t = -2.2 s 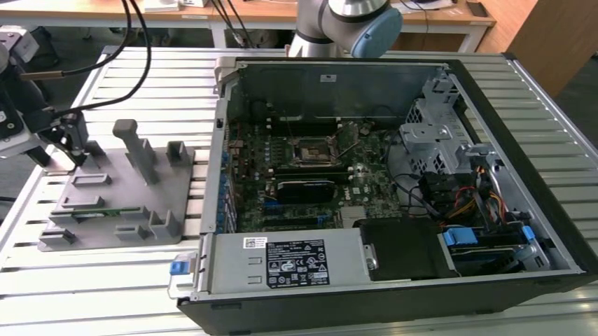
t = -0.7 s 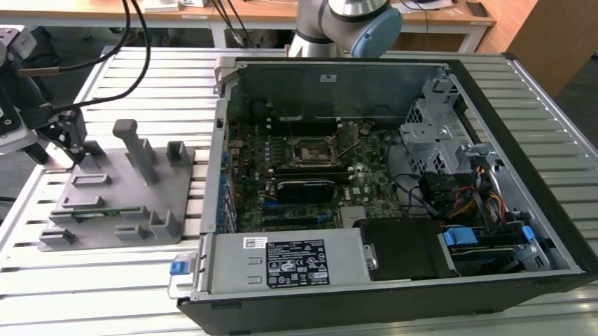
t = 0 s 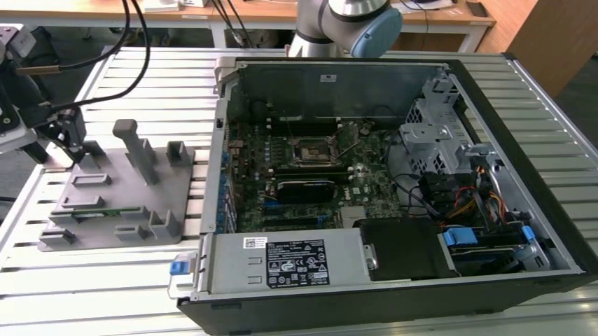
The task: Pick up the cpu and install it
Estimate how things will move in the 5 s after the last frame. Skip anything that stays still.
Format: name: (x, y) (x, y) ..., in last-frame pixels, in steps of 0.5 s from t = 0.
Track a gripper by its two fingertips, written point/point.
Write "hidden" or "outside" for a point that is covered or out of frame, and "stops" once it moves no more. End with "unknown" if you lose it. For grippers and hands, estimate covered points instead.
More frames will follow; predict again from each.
silver square CPU: (58, 160) (58, 159) (58, 158) (57, 158) (56, 157) (56, 157) (55, 156) (55, 155) (54, 154) (53, 153) (50, 150)
gripper: (80, 167)/(50, 168) (80, 166)/(49, 168) (79, 166)/(49, 167) (78, 165)/(48, 166) (78, 164)/(48, 165) (78, 164)/(47, 165) (77, 163)/(47, 165) (77, 163)/(46, 164) (76, 162)/(45, 163) (74, 160)/(43, 161) (72, 157)/(41, 158)

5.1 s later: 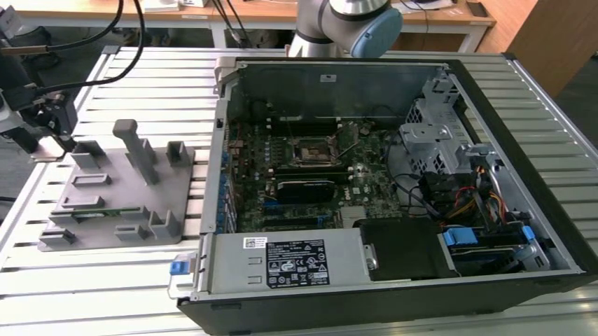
silver square CPU: (50, 149) (47, 146) (44, 143) (40, 140) (37, 136) (33, 132) (30, 127) (27, 122) (24, 118) (20, 113) (17, 108)
gripper: (72, 156)/(40, 157) (70, 154)/(39, 155) (68, 151)/(36, 152) (66, 147)/(33, 148) (63, 143)/(30, 144) (60, 139)/(27, 140) (57, 134)/(23, 135) (55, 130)/(20, 131) (52, 126)/(17, 127) (49, 121)/(14, 122) (46, 117)/(10, 118)

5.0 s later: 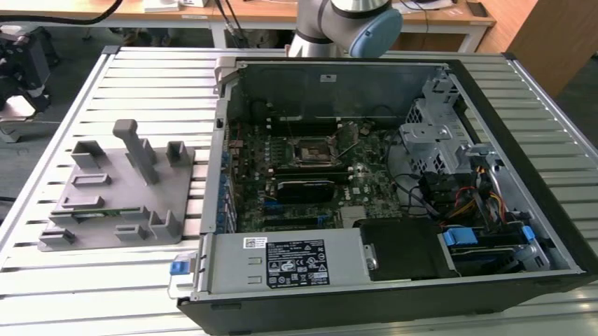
silver square CPU: (17, 108) (16, 105) (16, 101) (15, 98) (18, 96) (24, 96) (32, 97) (39, 97) (46, 97) (54, 98) (61, 98)
gripper: (46, 117)/(10, 118) (41, 110)/(5, 111) (38, 106)/(1, 107) (44, 106)/(7, 107) (50, 106)/(13, 106) (56, 105)/(19, 106) (63, 105)/(26, 106) (72, 106)/(35, 107) (78, 106)/(42, 107) (84, 106)/(48, 107) (90, 107)/(54, 107)

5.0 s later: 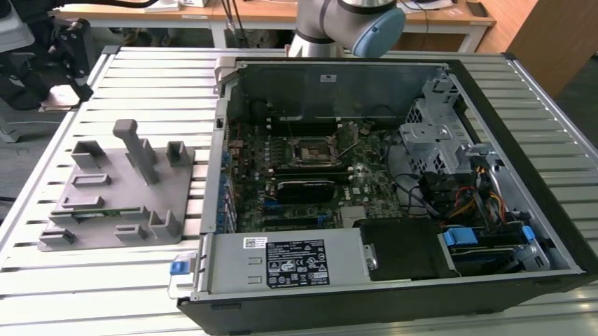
silver square CPU: (61, 98) (66, 98) (71, 98) (75, 99) (78, 99) (81, 99) (84, 99) (86, 100) (89, 100) (93, 100) (94, 100)
gripper: (90, 107)/(54, 107) (94, 107)/(59, 108) (98, 107)/(63, 108) (102, 107)/(67, 108) (105, 108)/(70, 108) (108, 108)/(73, 109) (111, 108)/(76, 109) (113, 108)/(78, 109) (116, 109)/(81, 109) (118, 109)/(84, 110) (121, 109)/(86, 110)

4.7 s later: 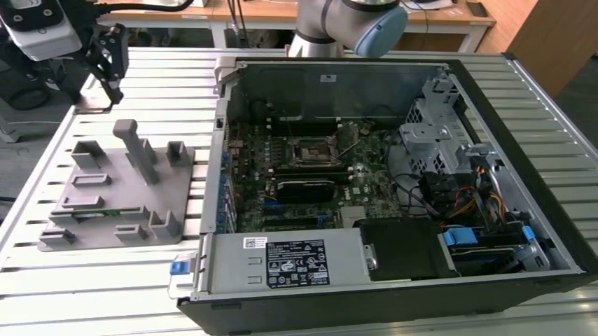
silver square CPU: (93, 100) (95, 100) (97, 101) (99, 101) (100, 101) (102, 101) (104, 101) (105, 101) stops
gripper: (119, 109)/(85, 110) (121, 109)/(87, 110) (123, 109)/(88, 110) (124, 110)/(90, 110) (126, 110)/(91, 111) (127, 110)/(92, 111) (128, 110)/(93, 111) (130, 111)/(96, 111) stops

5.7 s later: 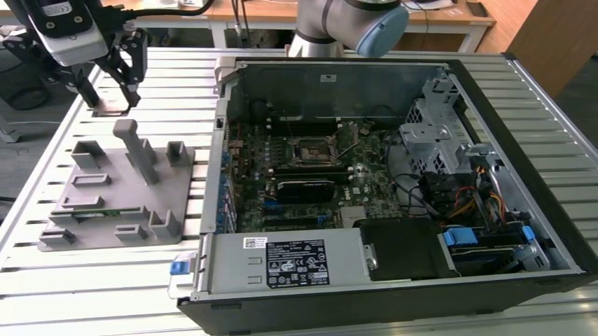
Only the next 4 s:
silver square CPU: (112, 102) (114, 102) (115, 102) (117, 102) (118, 103) (120, 103) stops
gripper: (136, 111)/(102, 112) (138, 112)/(104, 112) (140, 112)/(106, 113) (142, 112)/(108, 113) (143, 112)/(109, 113) (144, 112)/(110, 113) stops

